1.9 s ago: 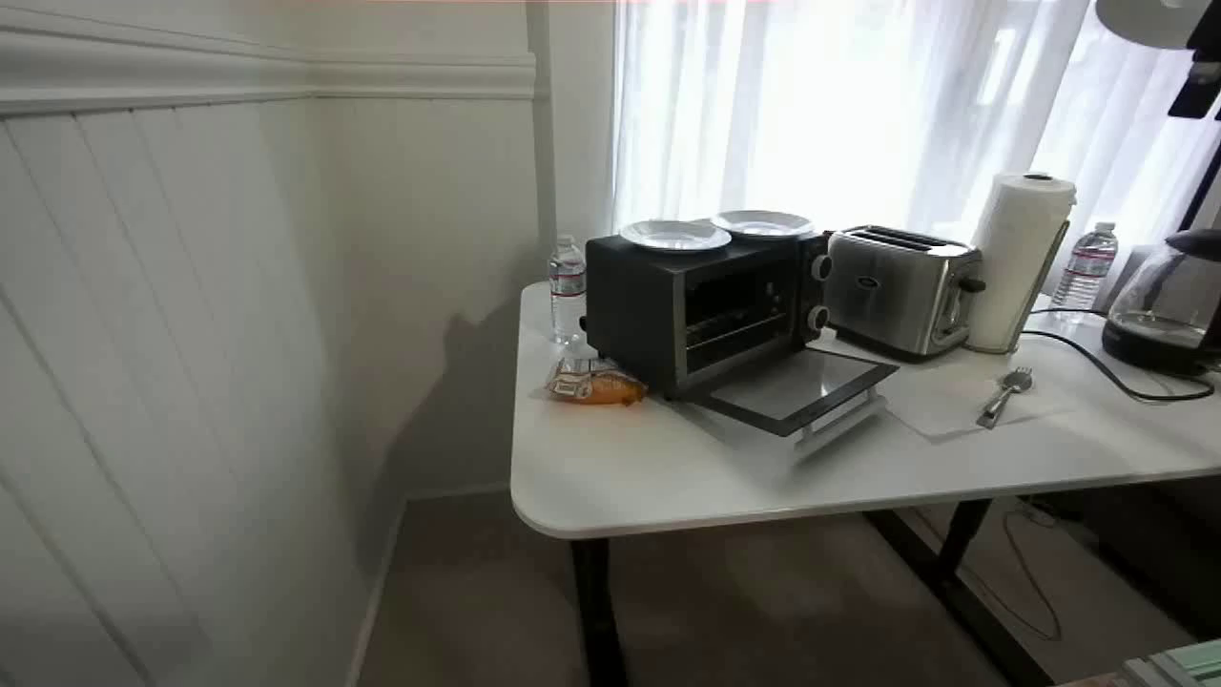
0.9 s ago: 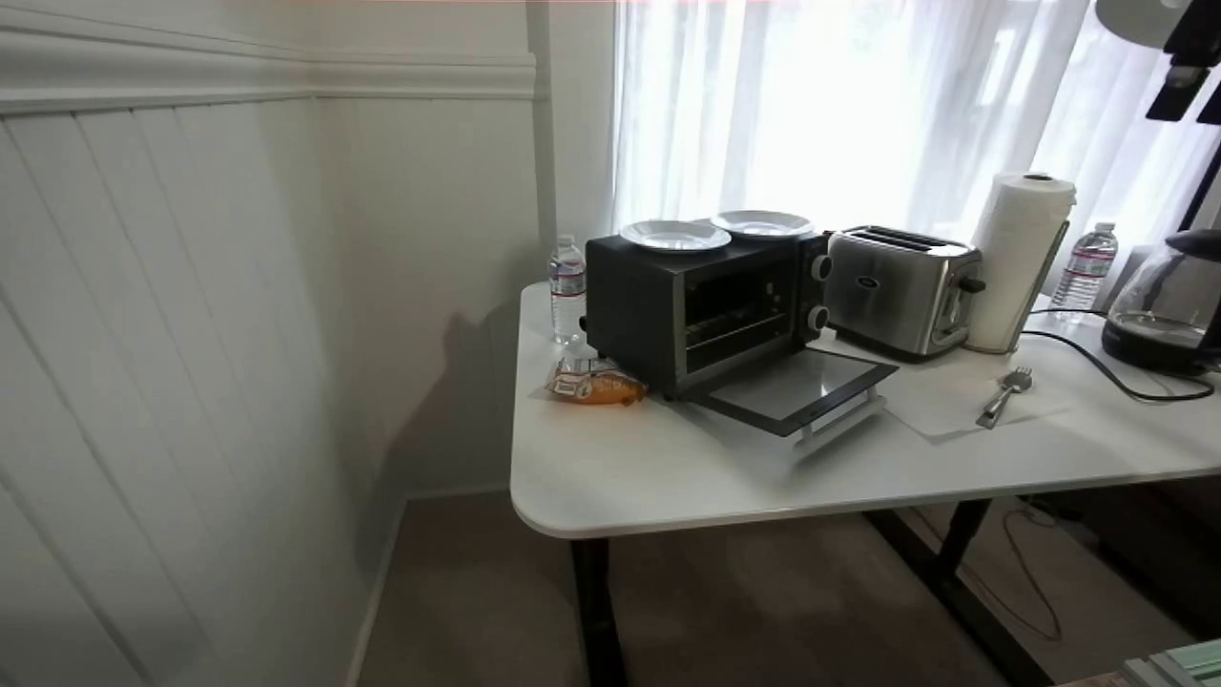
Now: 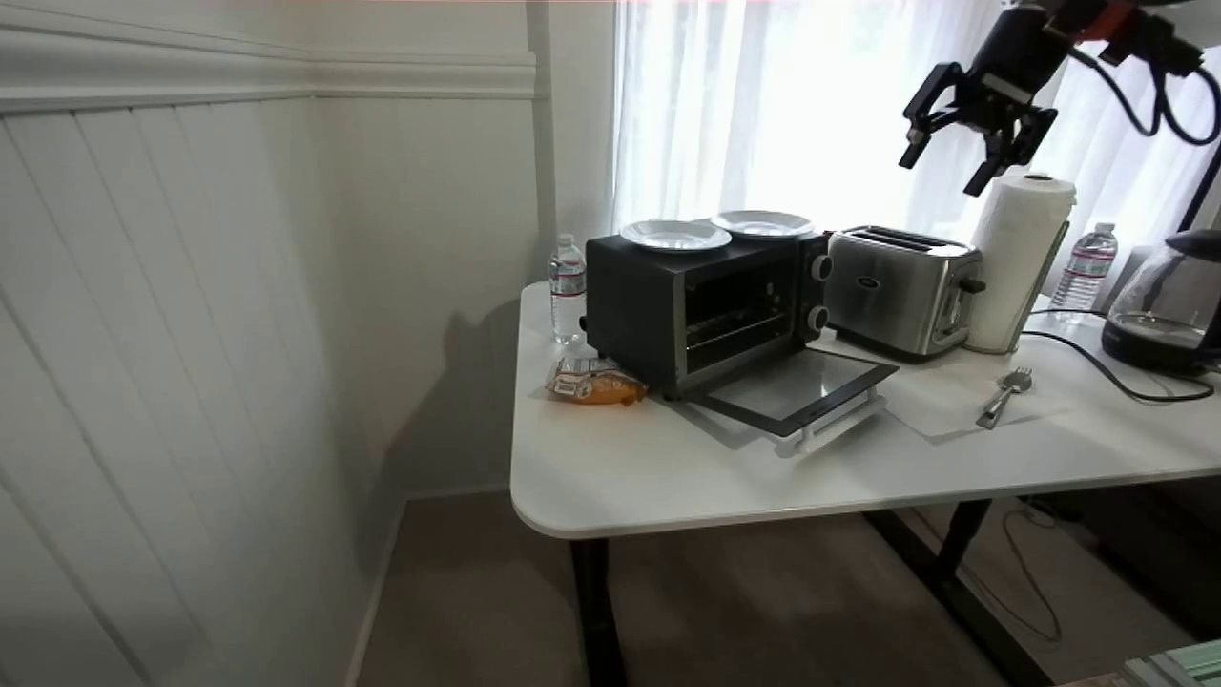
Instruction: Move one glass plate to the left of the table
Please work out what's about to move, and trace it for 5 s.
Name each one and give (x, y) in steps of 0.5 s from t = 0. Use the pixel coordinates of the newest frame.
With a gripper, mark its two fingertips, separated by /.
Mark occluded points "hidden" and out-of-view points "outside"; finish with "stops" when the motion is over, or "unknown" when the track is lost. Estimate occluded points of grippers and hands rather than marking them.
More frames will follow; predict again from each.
gripper: (972, 194)/(910, 170) (896, 191)/(853, 147) (879, 198)/(840, 158) (877, 206)/(838, 166) (848, 229)/(812, 188) (825, 234)/(793, 194) (821, 235)/(793, 194) (817, 238)/(790, 196) (807, 233)/(781, 190) (806, 236)/(783, 197) (801, 238)/(785, 208)

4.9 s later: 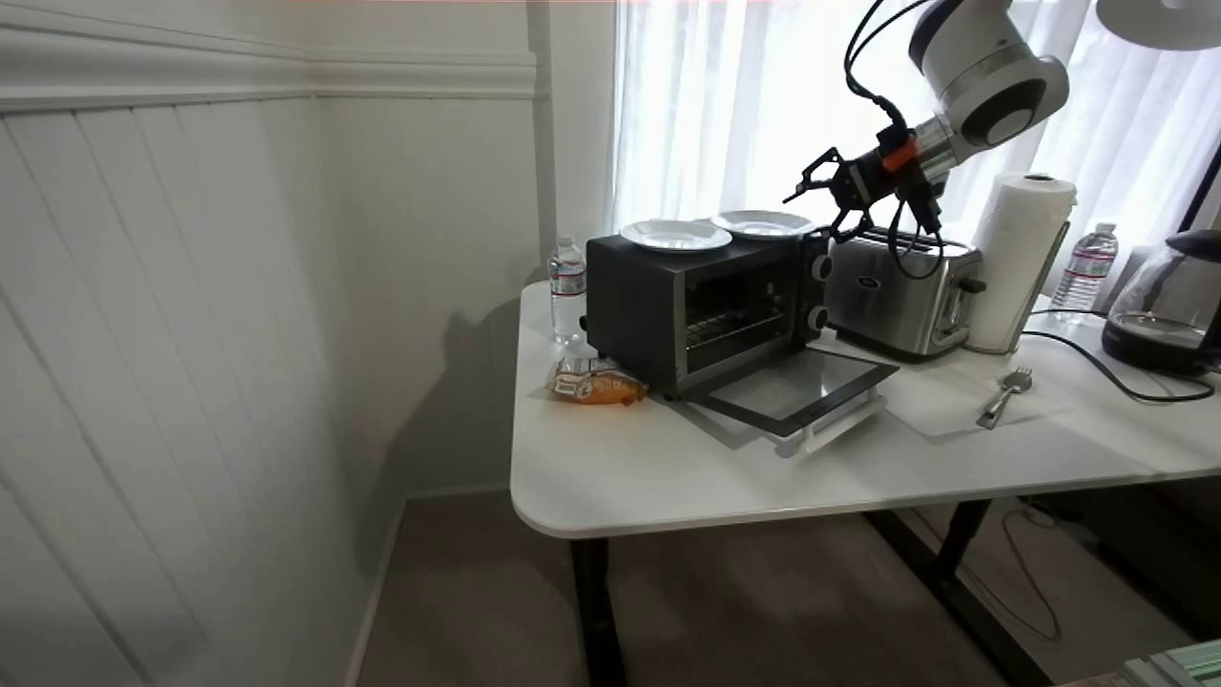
white plate: (763, 223) (754, 222) (747, 220) (744, 211) (759, 170) (822, 144) (901, 163) (973, 209) (1026, 257) (1068, 296) (1084, 313)
gripper: (802, 238)/(785, 206) (795, 236)/(783, 211) (788, 227)/(785, 220) (786, 222)/(785, 220) (791, 174)/(790, 172) (870, 154)/(869, 152) (959, 175)/(958, 172) (1034, 218)/(1033, 215) (1076, 265)/(1075, 263) (1141, 314)/(1139, 311) (1147, 323)/(1146, 321)

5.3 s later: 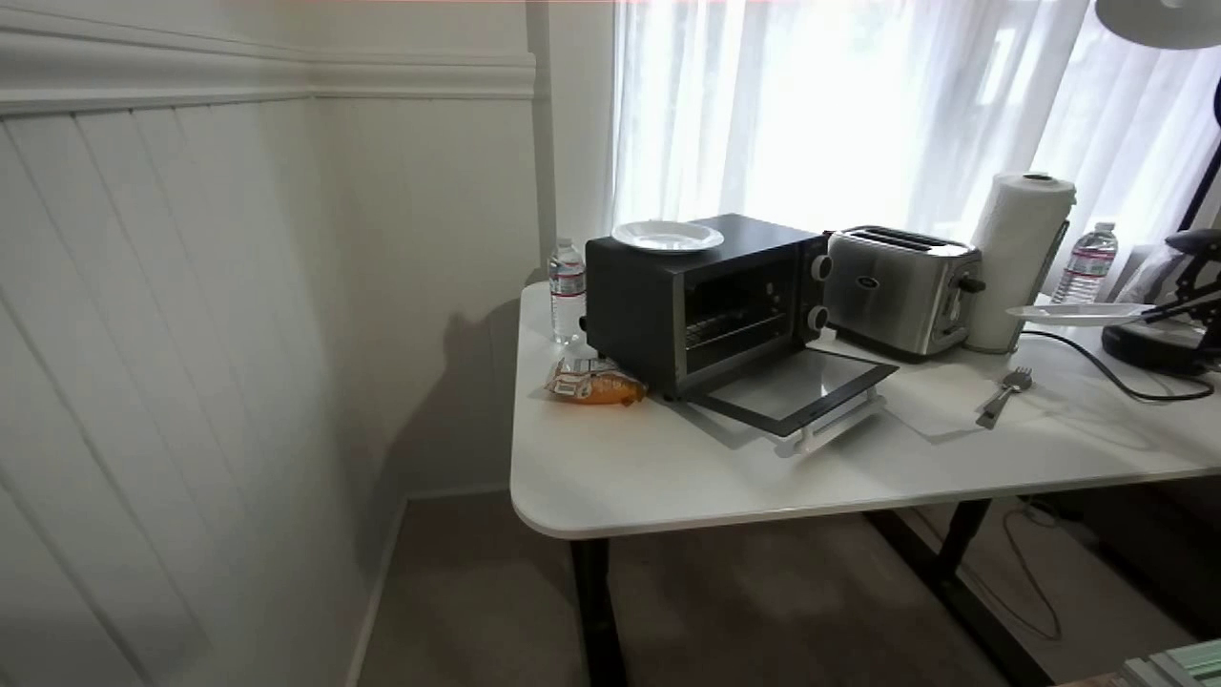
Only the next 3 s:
white plate: (1084, 313) (1087, 320) (1106, 342) (1098, 349) (1089, 357) stops
gripper: (1147, 323)/(1146, 321) (1145, 331)/(1144, 329) (1157, 352)/(1156, 350) (1145, 370)/(1143, 366) (1151, 398)/(1132, 368) (1168, 399)/(1132, 352) (1207, 369)/(1148, 320)

